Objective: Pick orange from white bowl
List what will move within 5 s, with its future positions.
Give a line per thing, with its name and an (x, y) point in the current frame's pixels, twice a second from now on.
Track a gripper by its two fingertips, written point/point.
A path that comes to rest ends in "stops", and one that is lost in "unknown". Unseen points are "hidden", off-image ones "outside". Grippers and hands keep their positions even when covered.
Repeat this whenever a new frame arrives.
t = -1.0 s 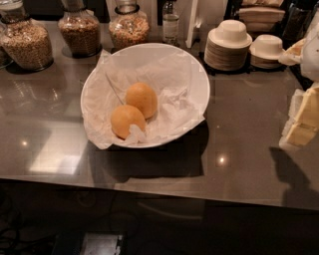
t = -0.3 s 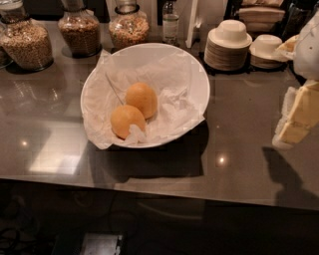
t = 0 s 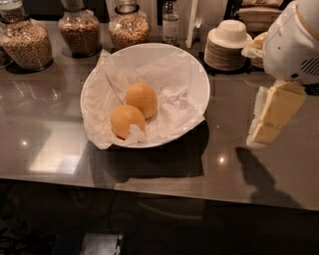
robot gripper: (254, 144)/(243, 54) (214, 141)/(200, 54) (176, 135)/(161, 55) (157, 120)/(145, 48) (156, 112)/(133, 48) (163, 110)/(127, 54) (165, 116)/(129, 63) (165, 119)/(131, 72) (160, 119)/(132, 82) (159, 120)/(134, 86) (159, 121)/(136, 91)

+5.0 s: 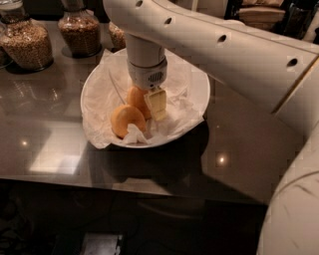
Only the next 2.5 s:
orange: (143, 102) (151, 105) (161, 96) (167, 88) (160, 90) (153, 93)
robot gripper: (159, 121)/(136, 91) (165, 120)/(143, 93) (174, 112)/(154, 83) (180, 107)/(159, 72) (176, 114)/(147, 71) (172, 121)/(134, 70)

